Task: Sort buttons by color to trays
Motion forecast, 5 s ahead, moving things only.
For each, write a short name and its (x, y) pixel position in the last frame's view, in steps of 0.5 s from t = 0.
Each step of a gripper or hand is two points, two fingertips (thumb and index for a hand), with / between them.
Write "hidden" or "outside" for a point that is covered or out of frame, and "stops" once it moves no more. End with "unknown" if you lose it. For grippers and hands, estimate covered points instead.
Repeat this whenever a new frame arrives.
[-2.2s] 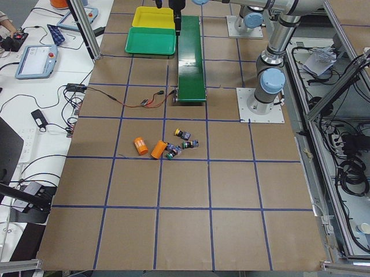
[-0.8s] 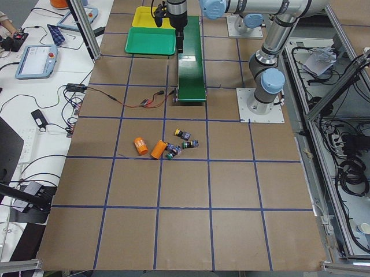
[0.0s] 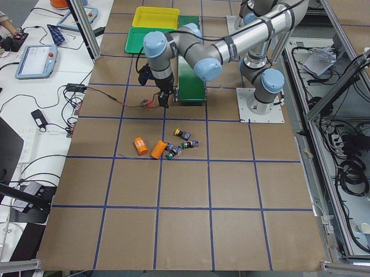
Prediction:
orange cylinder with white print: (140, 146) (140, 146) (140, 146) (140, 146) (140, 146) (141, 146) (146, 136) (156, 113) (169, 100) (182, 87) (191, 81)
robot's left gripper: (167, 106)/(172, 91) (150, 142)/(161, 128) (151, 149)/(162, 136) (135, 141)/(147, 130) (130, 145)/(144, 136) (133, 147)/(146, 139) (140, 141)/(147, 136) (155, 106)/(163, 103) (178, 85)/(186, 82) (182, 80)/(191, 79) (190, 80)/(198, 79)

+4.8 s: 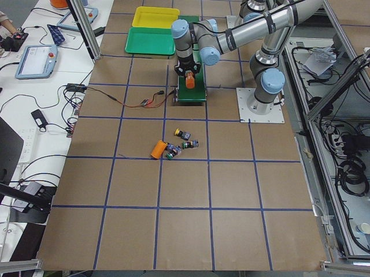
orange cylinder with white print: (190, 80) (193, 82) (194, 82) (193, 81) (193, 78) (193, 76) (193, 74) hidden hidden hidden hidden
yellow push button: (183, 134) (183, 134) (183, 134) (183, 134) (183, 134) (183, 134) (183, 135) (185, 120) (188, 101) (190, 83) (189, 83)
person's hand: (17, 31)/(16, 34) (17, 31)/(16, 34) (17, 31)/(16, 34) (22, 29)/(22, 31) (33, 24)/(35, 25) (44, 20)/(48, 18) (18, 23)/(22, 24) (15, 25)/(18, 27) (18, 26)/(21, 29) (21, 28)/(23, 31) (20, 29)/(22, 31)
robot's left gripper: (186, 80)/(194, 78) (192, 81)/(200, 80) (184, 84)/(199, 82) (179, 101)/(194, 95) (180, 124)/(192, 114) (180, 136)/(190, 125) (181, 140)/(190, 130) (185, 139)/(189, 134) (184, 118)/(190, 114) (189, 90)/(196, 88) (192, 86)/(199, 85)

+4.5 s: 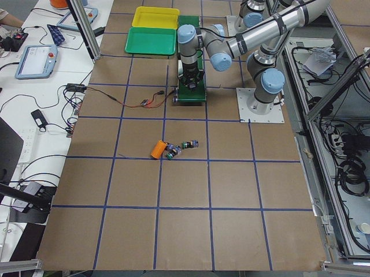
orange cylinder with white print: hidden hidden hidden (192, 61) (192, 58) (191, 56) (191, 54) (191, 52) (191, 50) (191, 48) (191, 46)
yellow push button: (190, 83) (189, 83) (188, 84) (188, 80) (188, 78) (188, 76) (188, 74) (188, 71) (188, 69) (188, 67) hidden
plain orange cylinder: (158, 149) (158, 149) (158, 149) (158, 149) (158, 149) (158, 149) (158, 149) (158, 150) (158, 150) (157, 149) (161, 136)
robot's left gripper: (189, 90)/(196, 88) (192, 86)/(199, 85) (185, 86)/(201, 84) (175, 98)/(191, 95) (160, 108)/(177, 107) (147, 124)/(165, 126) (144, 138)/(160, 141) (147, 146)/(163, 150) (150, 147)/(165, 151) (153, 149)/(163, 151) (157, 140)/(166, 141)

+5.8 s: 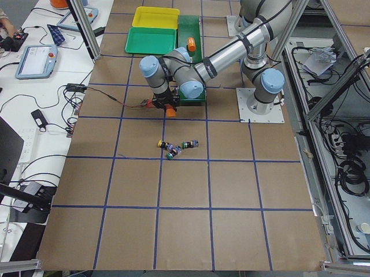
orange cylinder with white print: (191, 44) hidden hidden hidden (191, 36) (191, 35) (191, 33) (191, 31) (191, 30) (190, 28) (190, 26)
plain orange cylinder: (169, 110) (183, 94) (195, 78) (194, 78) (192, 78) (192, 75) (191, 73) (191, 71) (191, 69) (191, 67) (191, 65)
green push button: (190, 144) (190, 144) (190, 144) (190, 144) (190, 144) (190, 144) (190, 144) (190, 143) (191, 139) (190, 113) (190, 88)
person's hand: (13, 35)/(10, 38) (17, 31)/(16, 33) (21, 27)/(22, 29) (19, 29)/(19, 31) stops
robot's left gripper: (173, 102)/(182, 100) (185, 82)/(193, 80) (193, 82)/(200, 80) (185, 86)/(199, 81) (182, 109)/(195, 100) (184, 132)/(195, 121) (189, 148)/(195, 135) (192, 151)/(196, 141) (193, 142)/(195, 137) (190, 115)/(194, 111) (189, 92)/(194, 91)
robot's right gripper: outside outside outside outside outside outside outside outside (191, 10)/(204, 7) (185, 19)/(197, 17) (181, 22)/(193, 21)

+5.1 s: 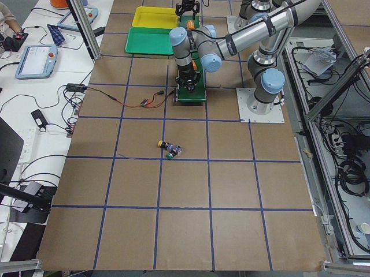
orange cylinder with white print: (190, 26) (190, 25) (190, 23) hidden hidden hidden hidden hidden (190, 13) (192, 13) (196, 13)
yellow push button: hidden hidden hidden hidden hidden (187, 34) (188, 31) (188, 28) (179, 19) (170, 16) (166, 19)
plain orange cylinder: (191, 65) (191, 63) (191, 61) (191, 58) (190, 56) (190, 54) (190, 52) (190, 50) hidden hidden hidden
green push button: (190, 85) (190, 85) (190, 85) (190, 82) (190, 80) (190, 78) hidden hidden hidden hidden hidden
yellow push button: (166, 145) (166, 145) (166, 145) (166, 145) (166, 145) (167, 142) (170, 127) (173, 112) (183, 93) (189, 83) (189, 83)
robot's left gripper: (189, 91)/(194, 89) (187, 89)/(195, 88) (176, 98)/(192, 94) (161, 118)/(175, 111) (159, 143)/(171, 133) (162, 152)/(172, 142) (167, 146)/(171, 142) (173, 117)/(178, 114) (186, 91)/(191, 90) (187, 89)/(194, 87) (178, 98)/(193, 94)
robot's right gripper: (180, 22)/(193, 21) (180, 23)/(193, 21) (183, 28)/(195, 25) (185, 32)/(197, 28) (186, 35)/(197, 31) (182, 37)/(193, 34) (185, 39)/(194, 36) (188, 34)/(192, 32) (176, 24)/(180, 22) (161, 18)/(164, 16) (160, 17)/(163, 15)

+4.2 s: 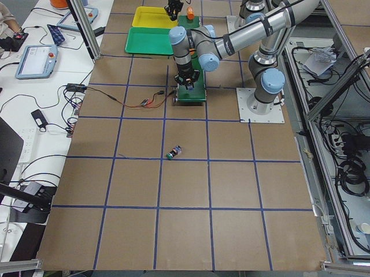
orange cylinder with white print: (190, 13) (194, 13) (197, 12) (200, 12) stops
yellow push button: (173, 14) (168, 17) (164, 20) stops
yellow push button: (189, 84) (189, 83) (190, 82) (190, 81) (190, 78) (190, 76) (189, 74) (189, 72) (189, 70) hidden hidden
green push button: (173, 152) (173, 152) (173, 152) (173, 152) (173, 152) (173, 152) (173, 146) (172, 135) (175, 117) (184, 87) (187, 85)
robot's left gripper: (188, 88)/(194, 87) (183, 89)/(195, 87) (175, 107)/(191, 104) (171, 124)/(186, 126) (171, 139)/(186, 144) (169, 147)/(182, 152) (171, 150)/(179, 153) (171, 144)/(177, 146) (173, 114)/(179, 114) (184, 87)/(189, 86) (187, 86)/(194, 84)
robot's right gripper: (168, 20)/(172, 18) (159, 17)/(163, 15) (160, 18)/(165, 15) (163, 11)/(173, 6) outside outside outside (180, 2)/outside (178, 9)/(188, 5) (180, 16)/(191, 12) (182, 27)/(193, 23)

